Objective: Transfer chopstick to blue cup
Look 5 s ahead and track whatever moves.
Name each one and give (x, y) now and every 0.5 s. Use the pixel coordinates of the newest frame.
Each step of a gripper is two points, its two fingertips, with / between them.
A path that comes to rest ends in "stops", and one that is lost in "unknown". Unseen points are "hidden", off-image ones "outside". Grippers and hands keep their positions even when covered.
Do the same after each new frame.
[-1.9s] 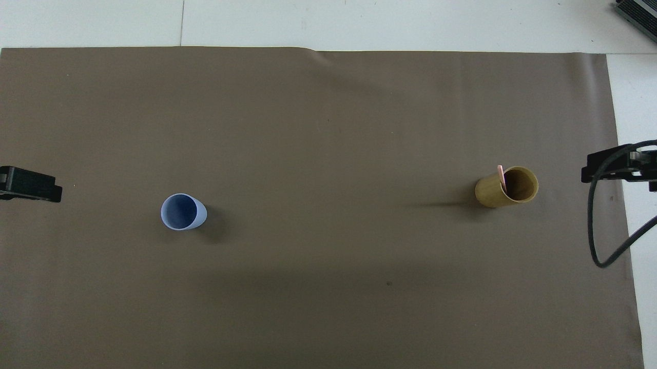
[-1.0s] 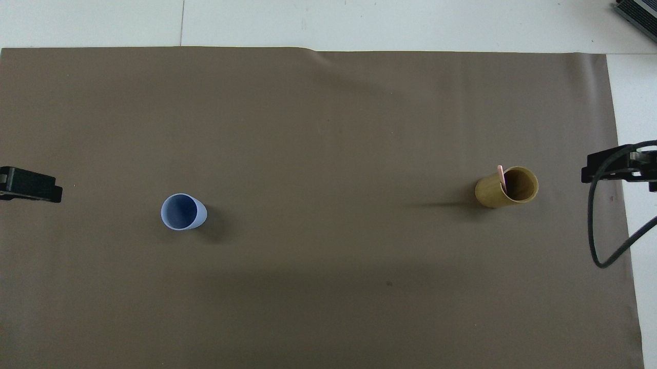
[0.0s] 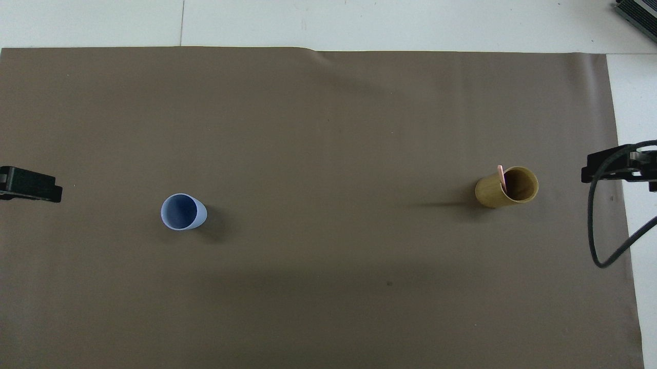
blue cup: (184, 212) (184, 212) (184, 212) (184, 212) (184, 212) (184, 212) (184, 212) (184, 212) (183, 211) (177, 189) (257, 194)
robot's left gripper: (53, 193)/outside (53, 193)/outside (53, 193)/outside (53, 193)/outside (57, 195)/outside (122, 205)/(72, 205) (168, 218)/(125, 218) (181, 219)/(142, 220) (177, 217)/(160, 217) (154, 187)/(152, 187) (223, 182)/(221, 182)

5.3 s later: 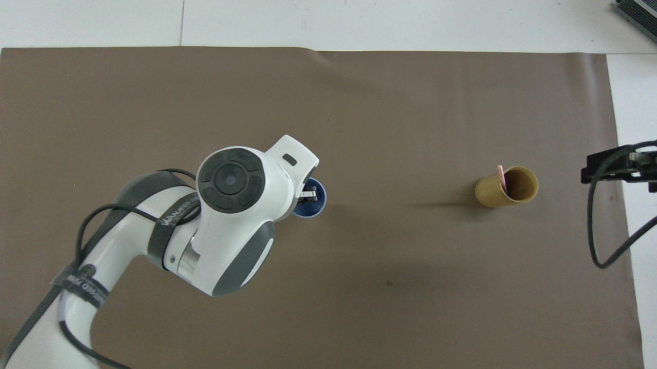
blue cup: (307, 198) (325, 211) (328, 215) stops
pink chopstick: (503, 182) (503, 182) (503, 182) (503, 182) hidden hidden hidden hidden (498, 180) (521, 191) (454, 186)
robot's left gripper: (289, 199)/(287, 199) (307, 210)/(305, 210) (315, 216)/(313, 216) (316, 221)/(314, 221) (323, 218)/(303, 221) (267, 185)/(223, 193) (154, 179)/(105, 184) (71, 175)/(16, 177) (44, 181)/outside (49, 187)/outside (54, 194)/outside
robot's right gripper: (654, 182)/(590, 174) (654, 182)/(590, 174) (654, 181)/(589, 173) (607, 160)/(551, 155) (549, 151)/(503, 149) (519, 164)/(485, 162) (513, 173)/(493, 172) (511, 166)/(496, 165) (510, 165)/(505, 164) (545, 175)/(539, 174) (497, 180)/(491, 179)

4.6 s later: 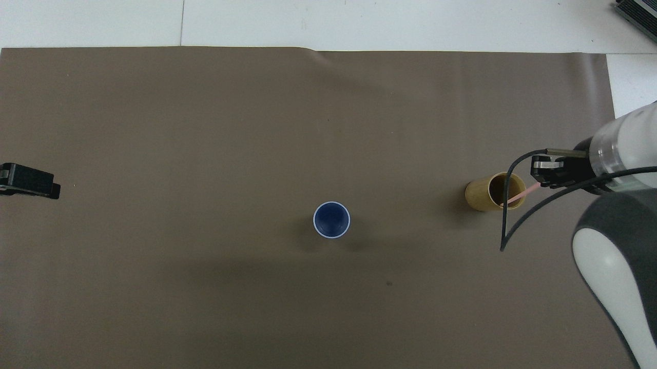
pink chopstick: (525, 193) (444, 185) hidden hidden hidden (351, 219) stops
robot's right gripper: (551, 178)/(545, 178) (482, 178)/(476, 177) (379, 199)/(373, 198) (351, 219)/(346, 219) (351, 220)/(336, 220) (369, 211)/(338, 209) (480, 196)/(428, 182) (593, 173)/(537, 158) (616, 168)/(556, 155) (617, 182)/(557, 172) (616, 182)/(556, 175)

